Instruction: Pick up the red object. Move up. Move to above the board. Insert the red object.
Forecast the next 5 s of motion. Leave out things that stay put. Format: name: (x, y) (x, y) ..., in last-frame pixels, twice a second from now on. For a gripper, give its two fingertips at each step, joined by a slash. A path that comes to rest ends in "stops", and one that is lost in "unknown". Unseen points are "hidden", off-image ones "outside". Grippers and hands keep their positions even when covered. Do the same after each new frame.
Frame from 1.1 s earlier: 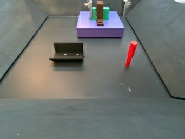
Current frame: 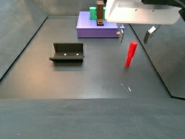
red stepped peg: (131, 53) (131, 53) (132, 53) (133, 54) (134, 53) (135, 48) (139, 31) (145, 9) hidden hidden hidden
gripper: (120, 41)/(144, 42) (119, 47)/(142, 48) (127, 51)/(137, 52) (127, 52)/(137, 52) (128, 52)/(139, 52) (127, 51)/(138, 51) (131, 34)/(143, 34) outside outside outside outside

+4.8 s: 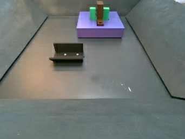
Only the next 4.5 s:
red stepped peg: hidden hidden hidden (103, 3) (102, 8) (100, 10) (101, 11) (101, 13) (100, 17) (100, 17)
gripper: outside outside outside outside (98, 5)/(106, 6) (95, 6)/(103, 7) (96, 9)/(104, 9) (97, 11)/(104, 11) (95, 15)/(103, 15) (96, 17)/(104, 17)

